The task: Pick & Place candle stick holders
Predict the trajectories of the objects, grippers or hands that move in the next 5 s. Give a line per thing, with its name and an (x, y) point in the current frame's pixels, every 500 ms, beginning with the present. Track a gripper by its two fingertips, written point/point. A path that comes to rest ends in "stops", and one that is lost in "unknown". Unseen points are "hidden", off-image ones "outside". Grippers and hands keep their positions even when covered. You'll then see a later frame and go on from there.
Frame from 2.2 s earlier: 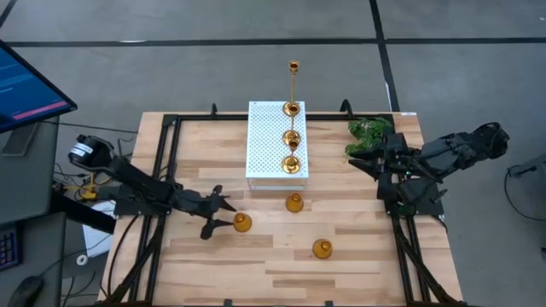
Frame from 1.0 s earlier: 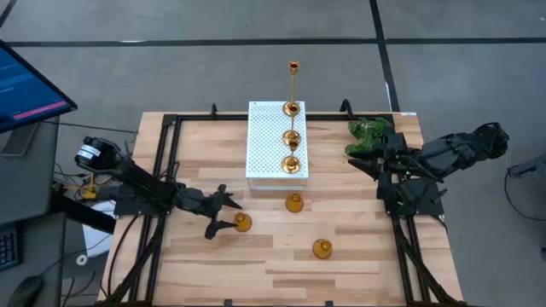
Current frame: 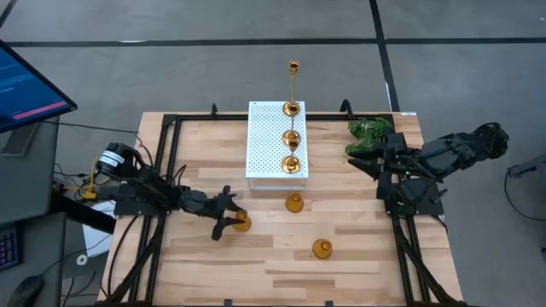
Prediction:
amber glass candle holder: (242, 223) (246, 212) (252, 184) (256, 157) (260, 131) (264, 104) (265, 106) stops
robot's left gripper: (247, 215)/(246, 222) (248, 208)/(246, 216) (246, 169)/(248, 178) (246, 113)/(252, 120) (259, 94)/(264, 100) (265, 90)/(269, 97) (267, 94)/(270, 101) (268, 95)/(271, 102) (267, 92)/(272, 105) (256, 82)/(264, 98) (230, 126)/(233, 147)
robot's right gripper: (349, 160)/(350, 154) (349, 160)/(350, 155) (349, 161)/(350, 155) (349, 160)/(350, 154) (381, 129)/(382, 124) (389, 133)/(390, 128) (390, 134)/(391, 129) stops

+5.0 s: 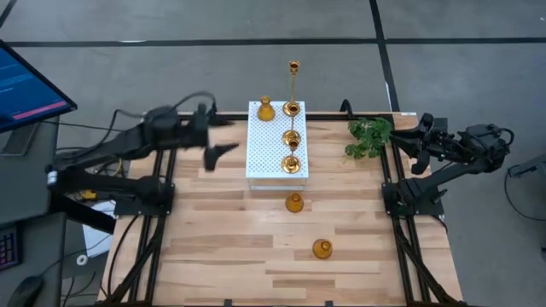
robot's left gripper: (230, 126)/(233, 147) (243, 197)/(241, 218) (250, 203)/(250, 222) (263, 202)/(263, 220) (275, 204)/(275, 221) (271, 189)/(274, 206) (268, 179)/(274, 195) (266, 189)/(270, 206) (265, 200)/(268, 215) (274, 201)/(278, 216) (280, 207)/(287, 224)

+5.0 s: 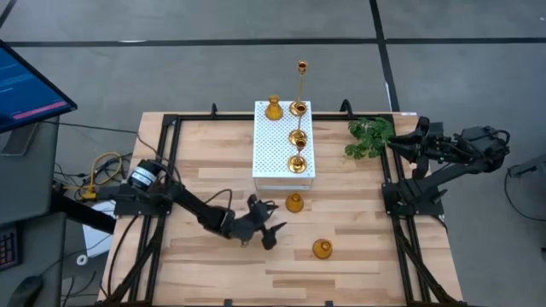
amber glass candle holder: (294, 203) (294, 203) (294, 203) (294, 203) (294, 203) (294, 203) (294, 203) (294, 210) (280, 198) (264, 138) (276, 136)
robot's left gripper: (280, 207)/(287, 224) (284, 207)/(293, 222) (283, 197)/(294, 210) (289, 200)/(301, 213) (292, 195)/(303, 208) (293, 189)/(304, 201) (296, 191)/(304, 200) (299, 200)/(304, 206) (278, 188)/(285, 195) (259, 123)/(268, 128) (276, 122)/(283, 128)

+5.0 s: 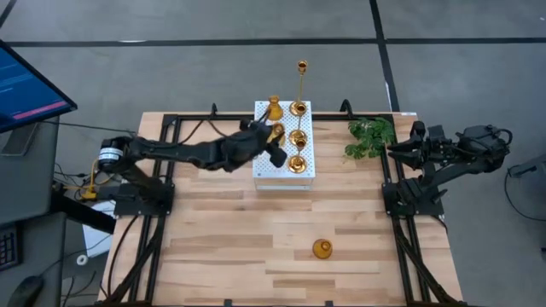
robot's left gripper: (277, 122)/(283, 128) (273, 121)/(278, 127) (266, 119)/(271, 126) (271, 122)/(276, 128) (272, 123)/(277, 129) (272, 123)/(277, 129) (273, 123)/(278, 128) (277, 123)/(281, 129) (274, 121)/(283, 133) (261, 131)/(269, 146) (262, 209)/(264, 228)

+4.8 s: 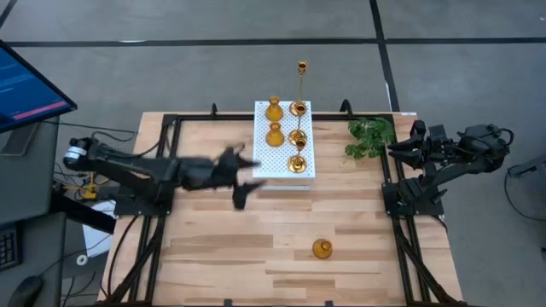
amber glass candle holder: (322, 249) (322, 249) (322, 249) (322, 249) (322, 249) (322, 249) (322, 249) (322, 249) (322, 249) (322, 242) (298, 200)
robot's left gripper: (259, 166)/(263, 184) (279, 232)/(280, 251) (303, 228)/(302, 249) (319, 233)/(315, 254) (323, 235)/(318, 256) (324, 233)/(319, 253) (329, 236)/(324, 256) (334, 240)/(329, 259) (332, 244)/(330, 254) (333, 237)/(332, 246) (305, 184)/(308, 194)

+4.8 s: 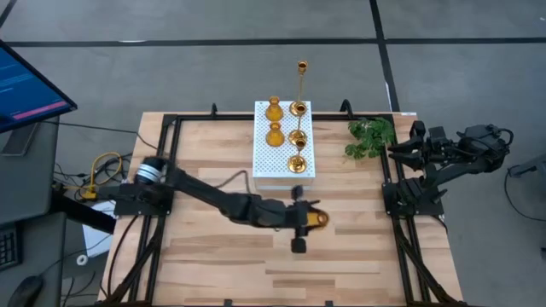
amber glass candle holder: (316, 220) (272, 170) (270, 157) (270, 159) (272, 160) stops
robot's left gripper: (324, 212)/(325, 223) (274, 152)/(280, 161) (272, 143)/(277, 149) (274, 146)/(279, 153) (275, 146)/(280, 153) (277, 147)/(282, 154) (278, 148)/(283, 157) (274, 142)/(283, 156) (273, 142)/(281, 154) (269, 141)/(279, 157) (206, 126)/(206, 142)

